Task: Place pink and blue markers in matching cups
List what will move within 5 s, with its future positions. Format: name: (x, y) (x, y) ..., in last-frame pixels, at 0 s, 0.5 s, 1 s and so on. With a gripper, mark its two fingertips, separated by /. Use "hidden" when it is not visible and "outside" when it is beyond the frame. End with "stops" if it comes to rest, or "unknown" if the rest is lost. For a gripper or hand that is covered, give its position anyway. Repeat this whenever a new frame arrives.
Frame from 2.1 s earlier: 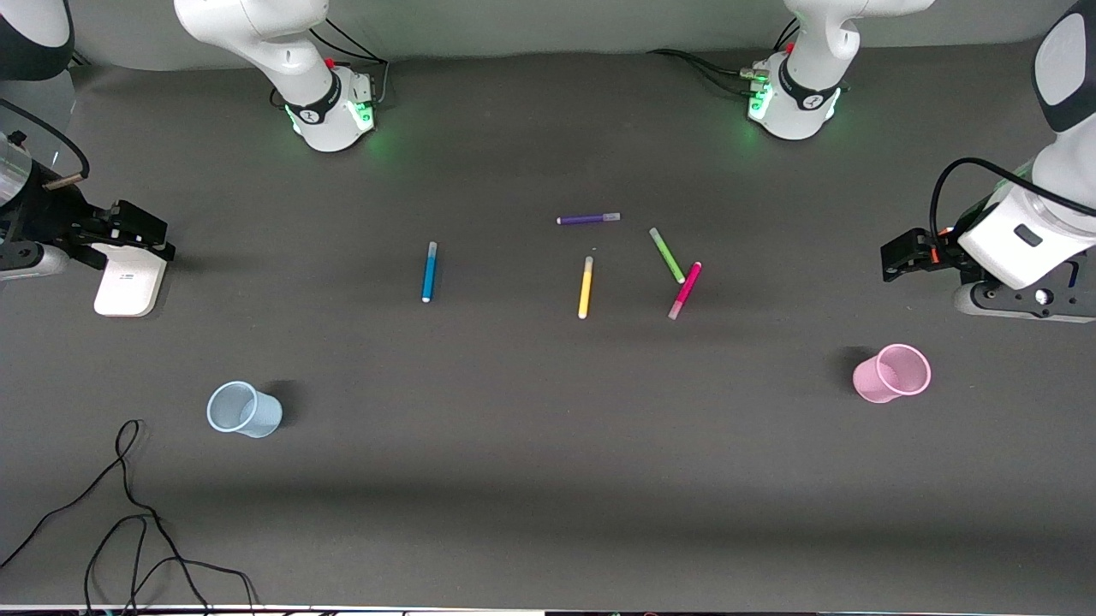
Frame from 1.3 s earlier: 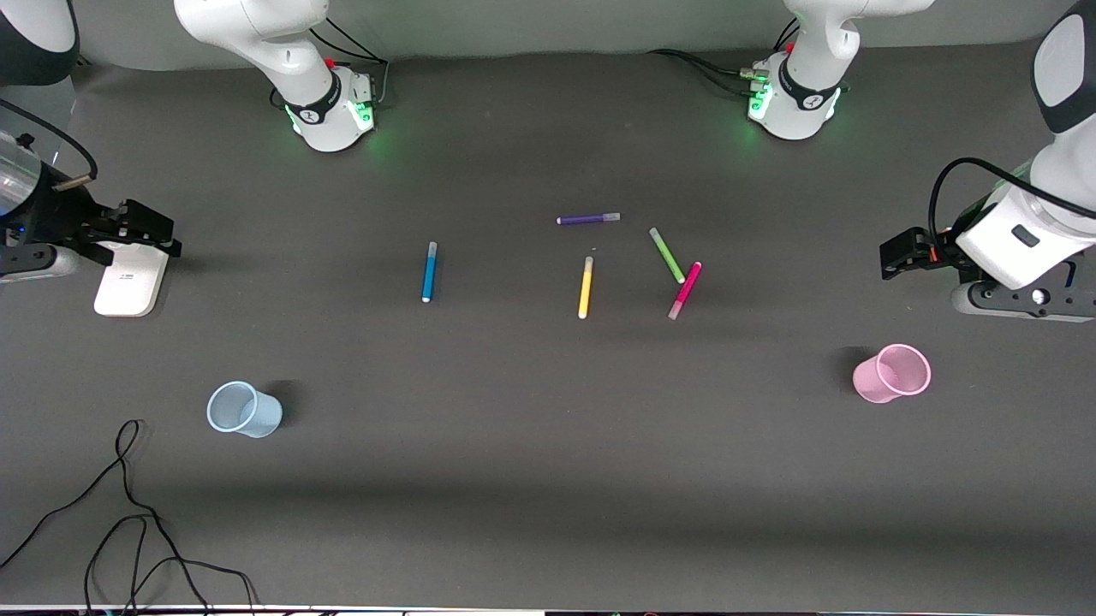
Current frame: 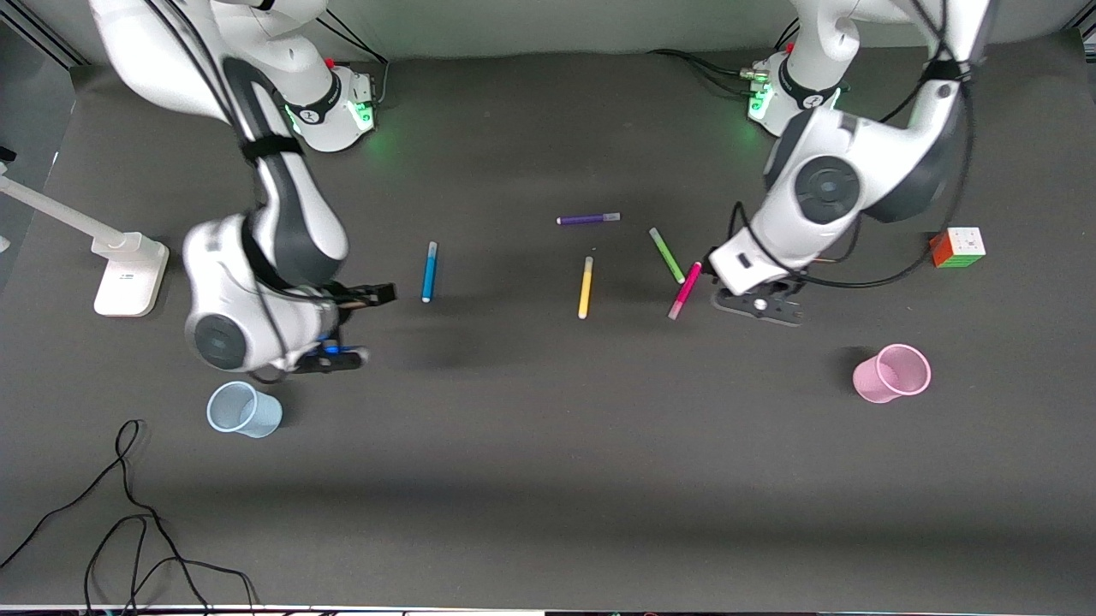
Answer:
blue marker: (430, 272) (430, 272) (430, 272) (428, 273) (427, 274) (406, 291) (361, 311) (284, 339) (217, 372) (192, 418) (203, 419)
pink marker: (685, 291) (685, 291) (685, 291) (685, 291) (685, 291) (685, 291) (687, 292) (701, 299) (745, 308) (857, 320) (966, 335)
robot's left gripper: (718, 279)/(767, 290) (683, 288)/(719, 299) (673, 286)/(707, 297) (669, 282)/(703, 294) (671, 279)/(704, 290) (669, 278)/(700, 289) (678, 284)/(691, 289) (685, 291)/(693, 294) (721, 292)/(730, 295) (849, 300)/(859, 305) (965, 315)/(976, 321)
robot's right gripper: (340, 293)/(386, 288) (382, 293)/(423, 290) (403, 288)/(441, 283) (417, 286)/(432, 284) (422, 286)/(430, 285) (409, 308)/(417, 308) (357, 325)/(367, 325) (254, 339)/(264, 341) (192, 384)/(203, 387) (170, 425)/(180, 429) (186, 424)/(195, 428)

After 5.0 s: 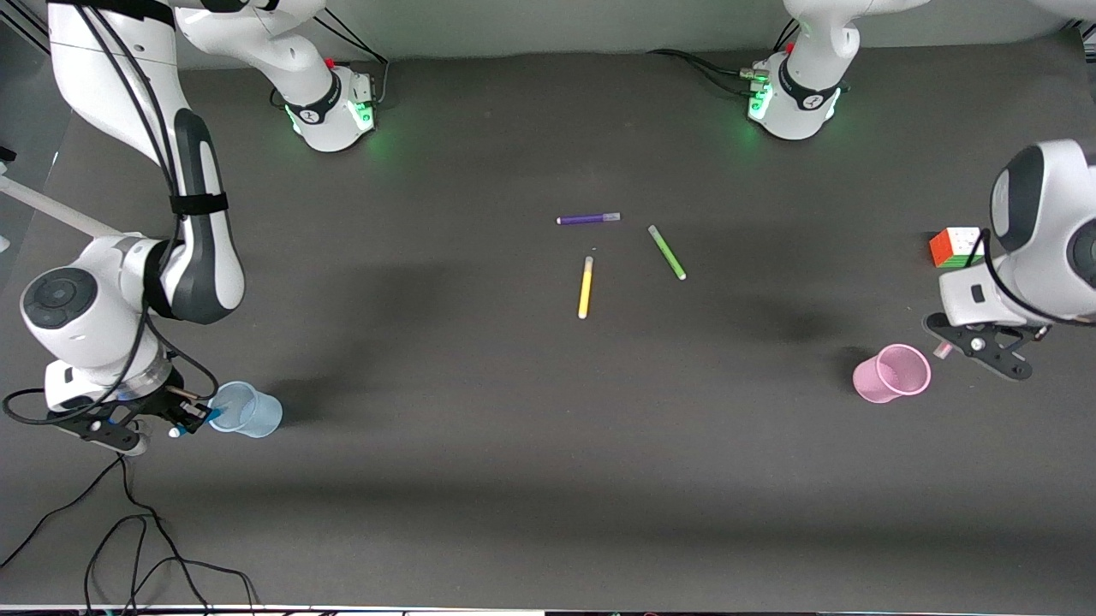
blue marker: (202, 419) (214, 414) (224, 413) (233, 414) stops
pink marker: (966, 335) hidden hidden (902, 366) stops
robot's left gripper: (965, 313)/(975, 320) (966, 333)/(975, 340) (939, 337)/(947, 345) (928, 342)/(935, 349) (924, 338)/(940, 354) (928, 346)/(954, 370) (941, 330)/(977, 351) (903, 294)/(964, 302) (904, 280)/(975, 286) (904, 266)/(975, 272) (903, 266)/(975, 272)
robot's right gripper: (185, 424)/(194, 428) (199, 418)/(208, 422) (201, 419)/(210, 422) (192, 414)/(222, 425) (185, 403)/(232, 420) (177, 363)/(228, 376) (137, 317)/(195, 328) (146, 281)/(205, 286) (154, 272)/(211, 276) (132, 254)/(190, 257) (143, 268)/(202, 270)

